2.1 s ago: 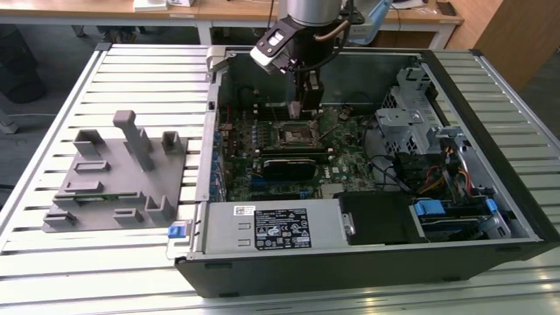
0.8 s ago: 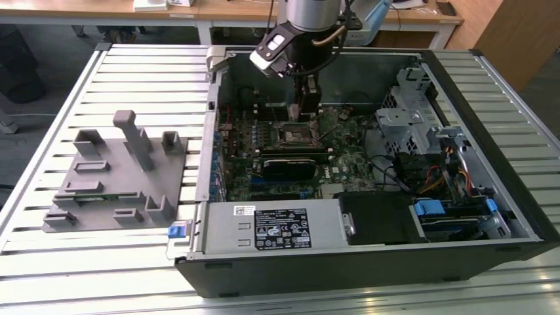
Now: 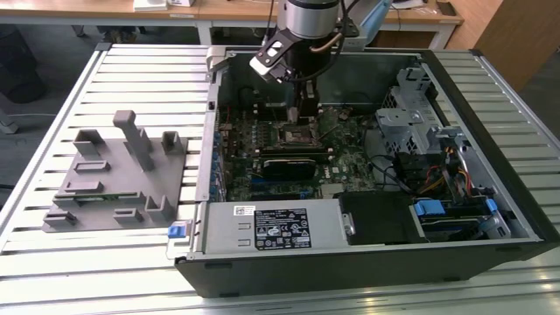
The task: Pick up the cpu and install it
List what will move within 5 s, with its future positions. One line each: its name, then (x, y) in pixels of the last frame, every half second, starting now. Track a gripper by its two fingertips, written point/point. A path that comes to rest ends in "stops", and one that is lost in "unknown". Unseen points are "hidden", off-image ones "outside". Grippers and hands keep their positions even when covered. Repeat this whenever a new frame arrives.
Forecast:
square silver CPU: (298, 115) (298, 117) (298, 120) (298, 122) (298, 125) (298, 127) (297, 128) stops
gripper: (302, 128)/(299, 113) (301, 131)/(299, 116) (301, 133)/(298, 118) (301, 135)/(298, 120) (300, 138)/(298, 123) (300, 140)/(298, 125) (300, 141)/(297, 126) stops

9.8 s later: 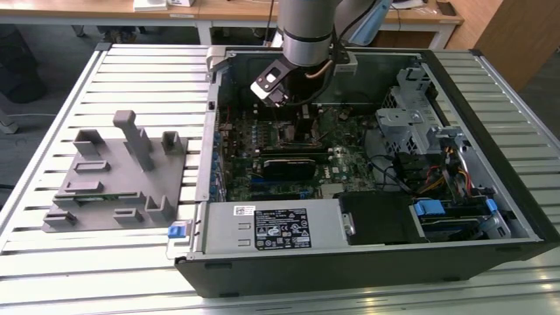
gripper: (299, 143)/(296, 126) (299, 138)/(297, 130) (298, 134)/(298, 131) (298, 131)/(298, 131) (298, 131)/(298, 131) (298, 130)/(298, 129) (299, 128)/(299, 128) (299, 127)/(299, 126) (299, 124)/(299, 124) (300, 120)/(300, 120) (300, 114)/(300, 114)

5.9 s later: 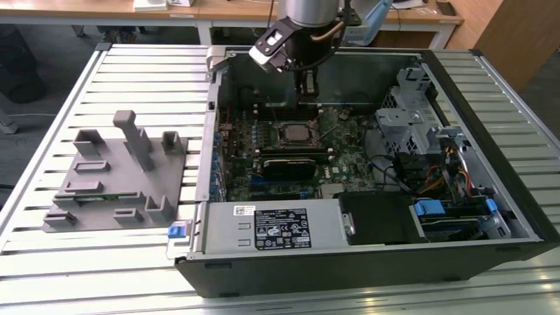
gripper: (301, 115)/(301, 115) (305, 116)/(305, 115) (312, 115)/(312, 115) (316, 115)/(316, 115) (317, 116)/(317, 116) (320, 116)/(320, 116) (323, 116)/(323, 116) (327, 116)/(327, 116) (331, 116)/(331, 116) (334, 115)/(334, 115) (337, 114)/(337, 114)

